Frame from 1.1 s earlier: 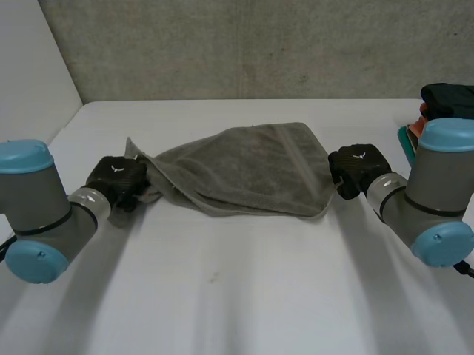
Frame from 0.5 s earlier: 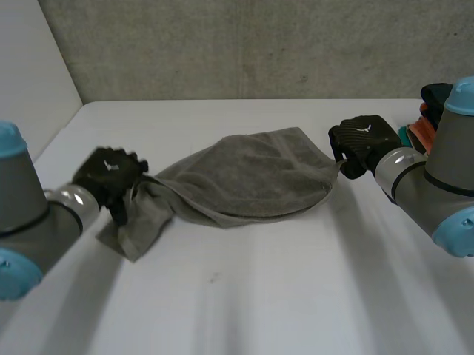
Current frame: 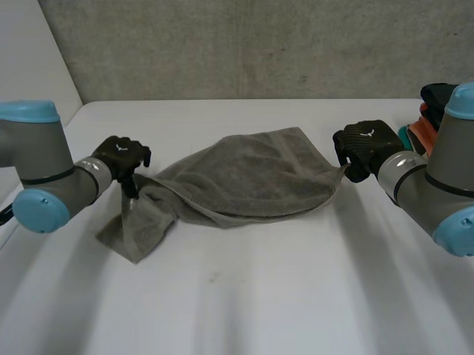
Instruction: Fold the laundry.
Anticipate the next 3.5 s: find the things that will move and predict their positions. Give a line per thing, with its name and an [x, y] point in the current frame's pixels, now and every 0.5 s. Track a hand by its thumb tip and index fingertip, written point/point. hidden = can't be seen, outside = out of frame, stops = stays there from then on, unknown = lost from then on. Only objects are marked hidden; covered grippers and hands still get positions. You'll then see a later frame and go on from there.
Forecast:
gray towel: [226, 187] [207, 113] [262, 105] [246, 196] [236, 196] [242, 97] [251, 108] [256, 208]
left black-gloved robot hand: [136, 197]/[147, 164] [93, 37]/[95, 24] [118, 120]/[118, 111] [97, 247]/[117, 231] [103, 182]/[118, 166] [96, 68]/[100, 55] [88, 121]/[96, 106] [92, 250]/[110, 230]
right black-gloved robot hand: [347, 172]/[343, 163] [375, 31]/[373, 16] [373, 92]/[369, 76] [402, 211]/[391, 199] [395, 171]/[384, 160] [401, 60]/[397, 46] [416, 95]/[411, 82] [420, 213]/[407, 202]

